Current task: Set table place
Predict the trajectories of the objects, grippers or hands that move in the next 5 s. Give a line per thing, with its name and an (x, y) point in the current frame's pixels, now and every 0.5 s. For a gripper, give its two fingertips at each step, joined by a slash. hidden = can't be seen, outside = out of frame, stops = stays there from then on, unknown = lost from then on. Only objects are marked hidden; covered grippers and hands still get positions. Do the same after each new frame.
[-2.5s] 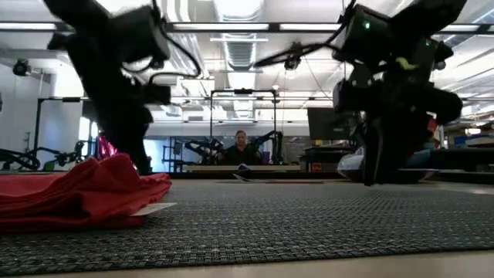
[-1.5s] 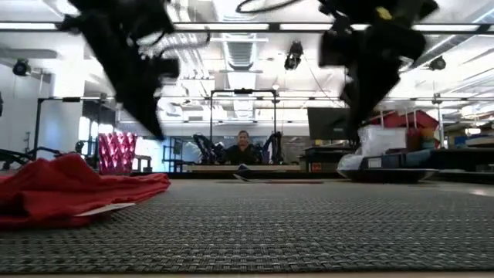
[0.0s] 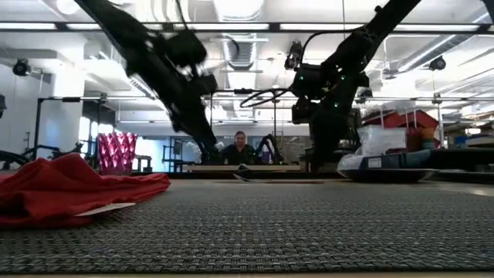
left gripper: (214, 161)/(219, 158) (221, 182)/(224, 180) (215, 179)/(219, 177) (216, 181)/(220, 179) (216, 183)/(220, 181) (220, 183)/(223, 181) (219, 178)/(223, 176) (220, 172)/(225, 170) (223, 177)/(228, 175) (224, 183)/(228, 181) (224, 183)/(228, 181)
right gripper: (314, 174)/(312, 171) (314, 174)/(312, 171) (314, 174)/(312, 171) (315, 179)/(312, 177) (316, 184)/(313, 182) (314, 183)/(311, 181) (315, 180)/(312, 178) (318, 175)/(315, 173) (319, 176)/(316, 173) (322, 179)/(319, 177) (326, 184)/(323, 182)

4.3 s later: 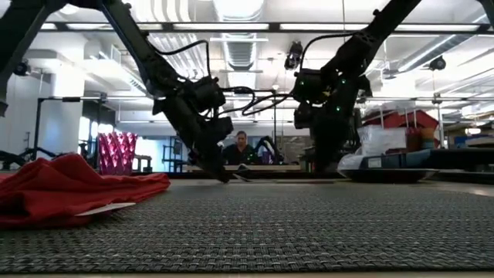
left gripper: (225, 183)/(228, 181) (224, 183)/(228, 181) (224, 183)/(228, 181) (224, 183)/(228, 181) (228, 175)/(232, 173) (243, 170)/(247, 168) (254, 178)/(258, 176) (253, 175)/(258, 173) (240, 175)/(244, 173) (239, 183)/(243, 180) (238, 183)/(241, 181)
right gripper: (320, 176)/(316, 174) (326, 184)/(323, 182) (325, 184)/(322, 182) (324, 183)/(320, 181) (317, 178)/(313, 176) (305, 175)/(301, 173) (302, 183)/(299, 181) (297, 173)/(294, 170) (292, 160)/(289, 157) (288, 164)/(285, 162) (280, 164)/(277, 162)

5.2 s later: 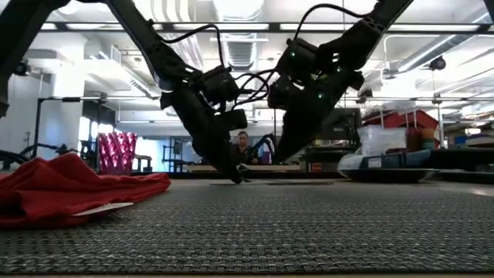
metal table knife: (272, 184) (271, 184) (271, 184) (271, 184) (269, 183) (266, 183) (261, 183) stops
left gripper: (237, 184)/(241, 181) (238, 184)/(241, 182) (238, 185)/(242, 182) (239, 185)/(243, 182) (232, 185)/(236, 182) (226, 185)/(230, 182) (234, 184)/(237, 182) (242, 183)/(246, 181) (234, 186)/(239, 184) (241, 186)/(246, 184) (245, 186)/(249, 183)
right gripper: (277, 164)/(274, 162) (270, 181)/(267, 179) (256, 186)/(253, 183) (255, 185)/(251, 184) (270, 180)/(266, 176) (284, 176)/(279, 171) (277, 182)/(271, 179) (270, 179)/(263, 173) (271, 180)/(260, 172) (270, 185)/(259, 177) (268, 185)/(259, 178)

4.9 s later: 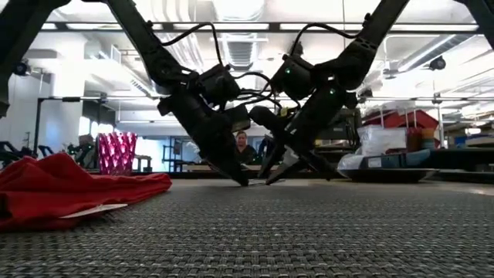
left gripper: (244, 186)/(248, 184) (251, 183)/(255, 181) (258, 180)/(262, 178) (262, 179)/(266, 177) (261, 182)/(266, 180) (261, 185)/(266, 182) (260, 186)/(265, 183) (258, 184)/(263, 181) (257, 180)/(261, 177) (255, 185)/(259, 182) (253, 185)/(257, 181)
right gripper: (267, 185)/(259, 178) (270, 184)/(263, 179) (273, 184)/(267, 180) (275, 184)/(270, 181) (276, 185)/(271, 182) (277, 185)/(273, 183) (278, 185)/(268, 179) (277, 185)/(262, 174) (276, 185)/(264, 174) stops

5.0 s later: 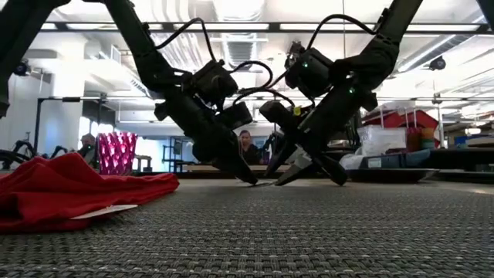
metal table knife: (263, 185) (263, 185) (265, 185) (266, 185) (263, 184) (270, 183) (274, 183) (273, 183) (272, 183) (272, 183) (264, 183)
metal fork: (252, 180) (252, 180) (252, 180) (252, 180) (252, 180) (246, 179) (246, 179) (246, 179) (246, 179) (245, 179) (241, 179)
left gripper: (253, 185)/(257, 181) (253, 185)/(257, 182) (257, 186)/(261, 183) (259, 187)/(263, 184) (258, 186)/(262, 183) (276, 185)/(279, 182) (279, 185)/(283, 182) (269, 176)/(273, 172) (262, 173)/(266, 170) (260, 180)/(264, 177) (250, 182)/(254, 180)
right gripper: (276, 185)/(266, 175) (276, 185)/(266, 175) (273, 185)/(264, 177) (272, 185)/(260, 177) (273, 183)/(267, 177) (301, 182)/(296, 175) (300, 185)/(292, 181) (294, 184)/(289, 181) stops

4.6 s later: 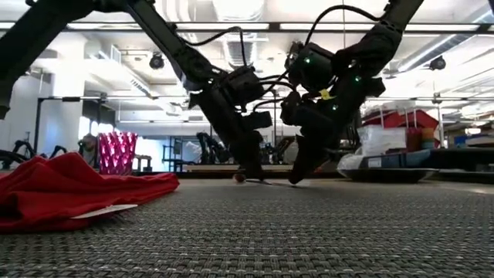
metal table knife: (272, 183) (262, 183) (252, 184) (245, 184) (245, 186) stops
metal fork: (245, 179) (241, 179) (236, 180) (233, 180) stops
left gripper: (260, 181)/(264, 178) (248, 182)/(252, 180) (236, 183)/(240, 181) (231, 184)/(235, 182) (236, 184)/(240, 182) (241, 184)/(245, 181) (234, 183)/(242, 180) (233, 183)/(241, 180) (238, 185)/(242, 182) stops
right gripper: (294, 185)/(290, 181) (294, 185)/(290, 182) (294, 186)/(290, 183) (291, 184)/(287, 181) (284, 179)/(280, 176) (277, 175)/(273, 171) (268, 175)/(265, 171) (260, 176)/(257, 169) (256, 179)/(252, 170) (254, 184)/(243, 174) (246, 184)/(237, 171)

